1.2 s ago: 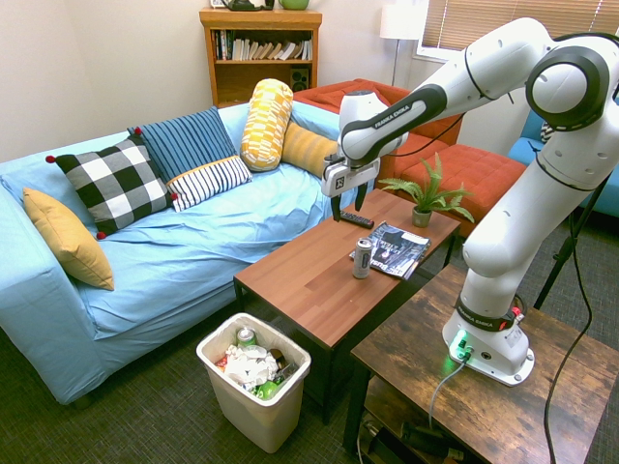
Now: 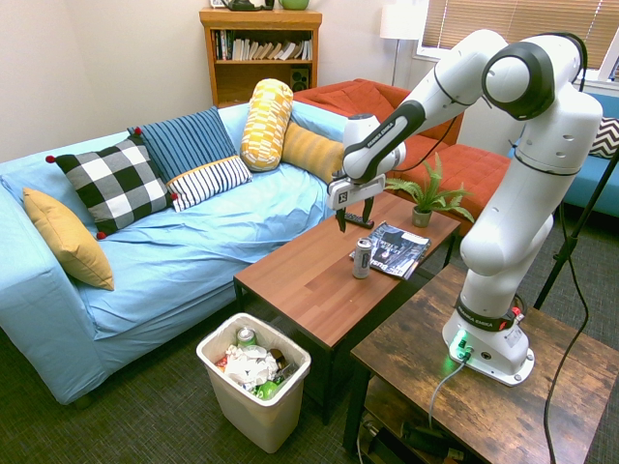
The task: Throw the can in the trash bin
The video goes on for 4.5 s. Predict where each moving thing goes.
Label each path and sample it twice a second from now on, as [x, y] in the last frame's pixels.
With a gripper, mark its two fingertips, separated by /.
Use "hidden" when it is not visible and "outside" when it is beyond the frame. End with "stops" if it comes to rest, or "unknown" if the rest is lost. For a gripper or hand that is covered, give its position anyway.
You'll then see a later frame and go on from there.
silver drink can: [363, 258] [363, 258] [363, 258] [363, 258] [363, 258] [363, 258] [359, 255] [342, 251] [304, 253] [267, 255]
robot gripper: [343, 231]/[365, 222] [348, 239]/[370, 230] [351, 247]/[373, 239] [352, 255]/[374, 247] [353, 257]/[374, 249] [353, 259]/[373, 251] [352, 257]/[369, 250] [338, 254]/[351, 248] [300, 257]/[314, 249] [263, 261]/[277, 251]

